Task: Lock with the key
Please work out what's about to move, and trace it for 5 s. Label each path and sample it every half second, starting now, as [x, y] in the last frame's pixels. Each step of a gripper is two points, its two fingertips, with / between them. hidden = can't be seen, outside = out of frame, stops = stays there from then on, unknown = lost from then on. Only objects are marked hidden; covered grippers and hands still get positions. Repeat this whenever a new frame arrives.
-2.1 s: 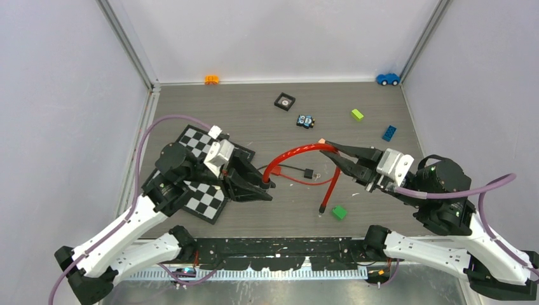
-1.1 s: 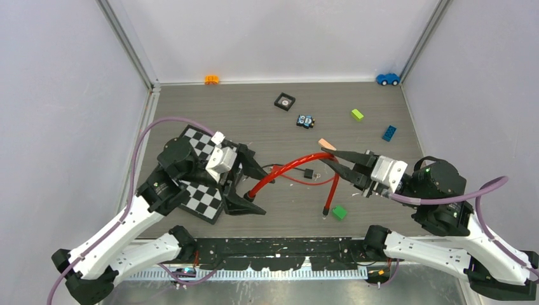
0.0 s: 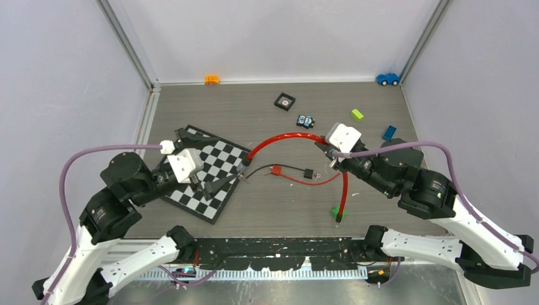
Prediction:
red cable lock with keys: [306, 160] [308, 154] [310, 152] [307, 179] [317, 215] [346, 256] [360, 251] [315, 208] [307, 170] [296, 162] [294, 164]
robot's left gripper: [222, 139]/[239, 173] [222, 138]/[240, 168] [226, 128]/[244, 158] [217, 134]/[237, 166] [215, 139]/[236, 169] [224, 150]/[242, 178] [225, 151]/[243, 179] [213, 145]/[234, 173] [186, 140]/[213, 166] [209, 144]/[228, 172] [211, 142]/[230, 170]
robot's right gripper: [317, 140]/[320, 137] [326, 128]/[329, 126] [324, 130]/[327, 128] [324, 150]/[326, 146] [329, 186]/[329, 181] [347, 217]/[347, 212] [351, 226]/[350, 222] [301, 160]/[302, 156] [308, 145]/[310, 142] [296, 147]/[298, 145] [301, 139]/[304, 138]

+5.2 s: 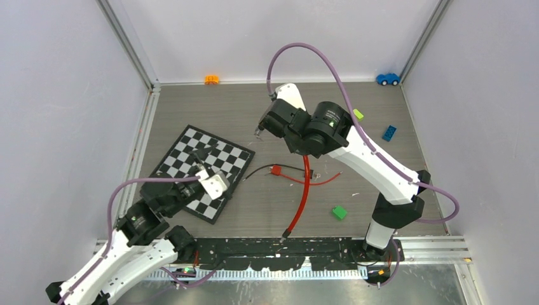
red cable lock with keys: [294, 165] [294, 165] [295, 164] [299, 168] [300, 170] [301, 172] [302, 172] [303, 173] stops
robot's left gripper: [220, 145]/[238, 172] [239, 142]/[258, 164] [233, 125]/[246, 146] [246, 125]/[251, 151] [251, 131]/[254, 154] [252, 129]/[255, 148] [253, 132]/[255, 148] [256, 135]/[256, 151] [258, 136]/[258, 149] [259, 139]/[259, 143] [260, 141]/[260, 146]
robot's right gripper: [299, 139]/[302, 137] [297, 142]/[301, 140] [303, 142]/[307, 141] [307, 144]/[310, 142] [306, 145]/[310, 144] [307, 147]/[310, 145] [309, 147]/[313, 145] [309, 148]/[312, 146] [309, 149]/[312, 147] [309, 149]/[312, 148] [314, 153]/[317, 151]

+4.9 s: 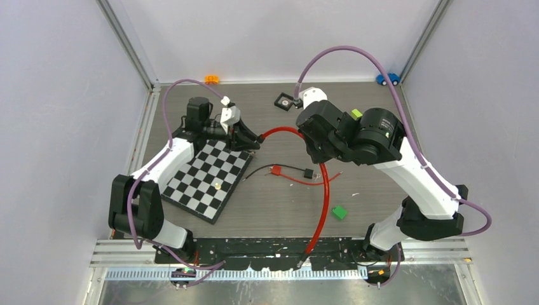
red cable lock with keys: [305, 174] [310, 173] [307, 178] [306, 182] [308, 184] [308, 185] [307, 176] [307, 151] [304, 125] [294, 97] [290, 80]
robot's left gripper: [260, 141]/[259, 146] [260, 140]/[259, 145] [250, 152]/[251, 158] [249, 156]/[250, 161] [248, 159]/[248, 164] [246, 158]/[247, 163] [245, 156]/[246, 162] [247, 151]/[248, 157] [259, 151]/[260, 156] [262, 130]/[264, 136] [256, 117]/[258, 124]
robot's right gripper: [311, 150]/[314, 149] [317, 152]/[321, 149] [308, 164]/[315, 159] [312, 176]/[328, 170] [324, 202]/[341, 202] [326, 212]/[341, 216] [332, 212]/[334, 213] [333, 181]/[334, 182] [330, 136]/[332, 137] [309, 100]/[311, 100] [318, 82]/[320, 83]

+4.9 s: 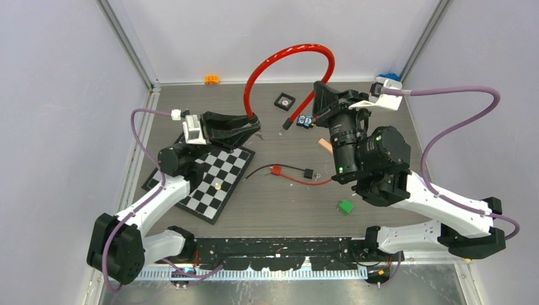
red cable lock with keys: [290, 80] [292, 80] [294, 81] [293, 82] [292, 83] [286, 82] [280, 80] [274, 83] [268, 88] [262, 89] [256, 89]
robot's left gripper: [256, 118]/[258, 125] [254, 115]/[257, 122] [253, 115]/[256, 122] [252, 115]/[255, 122] [245, 108]/[249, 116] [245, 107]/[248, 113] [246, 109]/[250, 116] [251, 114]/[254, 121] [255, 118]/[258, 124] stops
robot's right gripper: [319, 83]/[321, 83] [321, 81]/[323, 82] [316, 82]/[317, 83] [314, 83]/[315, 84] [311, 94]/[312, 95] [302, 93]/[303, 95] [293, 88]/[294, 89] [277, 79]/[278, 79] [279, 88]/[281, 88] [275, 94]/[279, 98] [272, 97]/[277, 100]

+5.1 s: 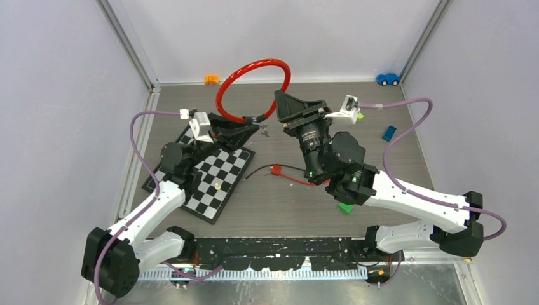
red cable lock with keys: [254, 89] [260, 95] [265, 100] [270, 104] [271, 101] [271, 104] [273, 110] [279, 118] [276, 116] [273, 115] [269, 120]
robot's left gripper: [255, 119]/[258, 125] [254, 119]/[257, 125] [254, 119]/[257, 125] [254, 117]/[257, 123] [253, 115]/[258, 125] [256, 119]/[259, 125] [259, 124]/[262, 131] [262, 128]/[265, 135] [258, 122]/[261, 129] [245, 111]/[250, 115] [244, 124]/[248, 128]
robot's right gripper: [272, 97]/[276, 100] [256, 117]/[257, 117] [255, 116]/[258, 117] [254, 114]/[257, 115] [250, 117]/[253, 118] [251, 119]/[254, 120] [256, 121]/[263, 123] [267, 125]/[275, 128] [276, 129]/[279, 130] [287, 140]/[291, 141] [293, 142]/[297, 142]

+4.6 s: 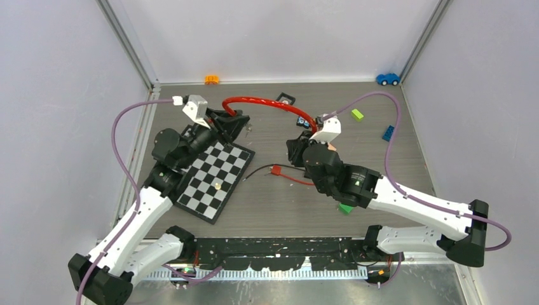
red cable lock with keys: [273, 115] [268, 121] [264, 128] [266, 130] [267, 127] [266, 109] [256, 86] [237, 105] [220, 121] [219, 126] [220, 130]
robot's left gripper: [243, 112]/[248, 116] [240, 120]/[246, 123] [229, 142]/[235, 145] [225, 155]/[231, 158] [224, 154]/[230, 157] [233, 144]/[238, 148] [229, 118]/[233, 125] [223, 123]/[227, 132] [221, 134]/[225, 145] [221, 139]/[224, 150] [222, 140]/[225, 151]
robot's right gripper: [290, 142]/[294, 142] [292, 148]/[297, 147] [291, 175]/[295, 175] [288, 167]/[302, 166] [297, 160]/[300, 159] [297, 123]/[300, 123] [268, 83]/[271, 83] [262, 74]/[265, 72] [239, 89]/[244, 86] [239, 90]/[243, 87] [234, 99]/[239, 95]

